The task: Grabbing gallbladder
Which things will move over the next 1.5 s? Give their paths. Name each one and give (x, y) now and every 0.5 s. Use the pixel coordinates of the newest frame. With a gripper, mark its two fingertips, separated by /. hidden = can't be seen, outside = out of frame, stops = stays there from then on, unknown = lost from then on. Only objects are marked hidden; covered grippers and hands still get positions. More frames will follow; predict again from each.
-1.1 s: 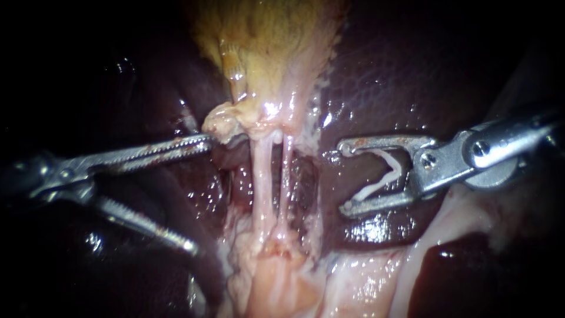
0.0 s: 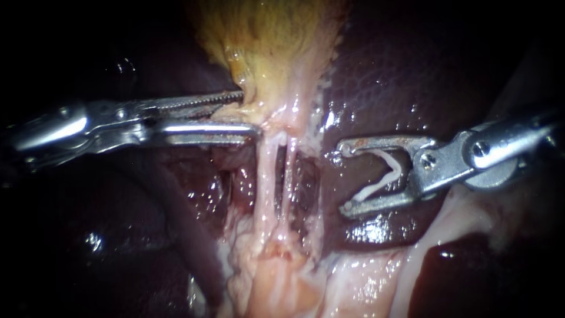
yellow gallbladder: (273, 58) (268, 57) (263, 55) (258, 51)
left gripper: (243, 95)/(259, 133) (240, 115)/(244, 120) (229, 111)/(232, 116) (203, 97)/(206, 102)

